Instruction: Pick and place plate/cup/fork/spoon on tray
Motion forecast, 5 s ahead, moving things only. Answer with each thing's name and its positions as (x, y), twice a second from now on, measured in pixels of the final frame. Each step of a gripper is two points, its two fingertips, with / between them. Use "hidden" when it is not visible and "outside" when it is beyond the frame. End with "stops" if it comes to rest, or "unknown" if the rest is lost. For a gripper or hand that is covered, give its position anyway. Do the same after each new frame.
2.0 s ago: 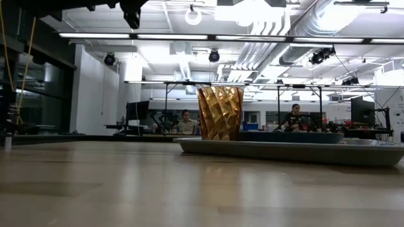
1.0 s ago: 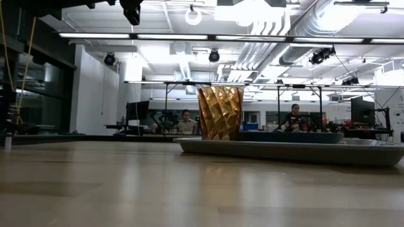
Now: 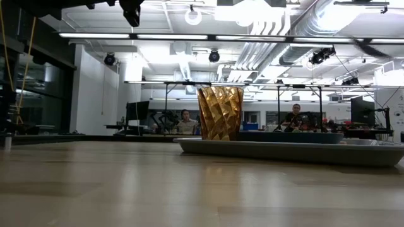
gold faceted cup: (220, 115) (220, 115) (220, 115) (220, 115) (220, 115) (220, 115) (213, 115) stops
metal fork: (380, 52) (260, 42) (279, 101) hidden hidden hidden hidden hidden hidden hidden hidden
robot's right gripper: outside (268, 50)/(268, 50) (282, 105)/(282, 105) (300, 134)/(300, 134) (297, 142)/(297, 142) (290, 143)/(290, 143) (287, 144)/(287, 144) (297, 149)/(297, 149) stops

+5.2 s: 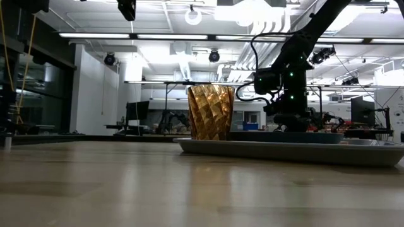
robot's left gripper: outside outside outside outside outside outside outside (116, 7)/(116, 7) (108, 34)/(108, 34) (97, 44)/(97, 44) (99, 46)/(99, 46)
robot's right gripper: (297, 149)/(297, 149) (296, 150)/(298, 148) (289, 132)/(291, 130) (261, 61)/(262, 65) (263, 13)/(261, 20) (265, 11)/(263, 18) (272, 9)/(271, 13) (283, 9)/(283, 9) (285, 14)/(285, 14) (292, 7)/(292, 7) (312, 20)/(312, 20)

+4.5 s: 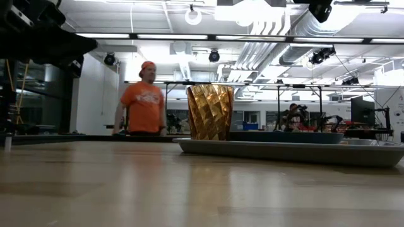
robot's right gripper: (292, 7)/(292, 7) (312, 20)/(312, 20) (325, 28)/(325, 28) (321, 38)/(321, 38) (327, 57)/(327, 57) (326, 60)/(326, 60) stops

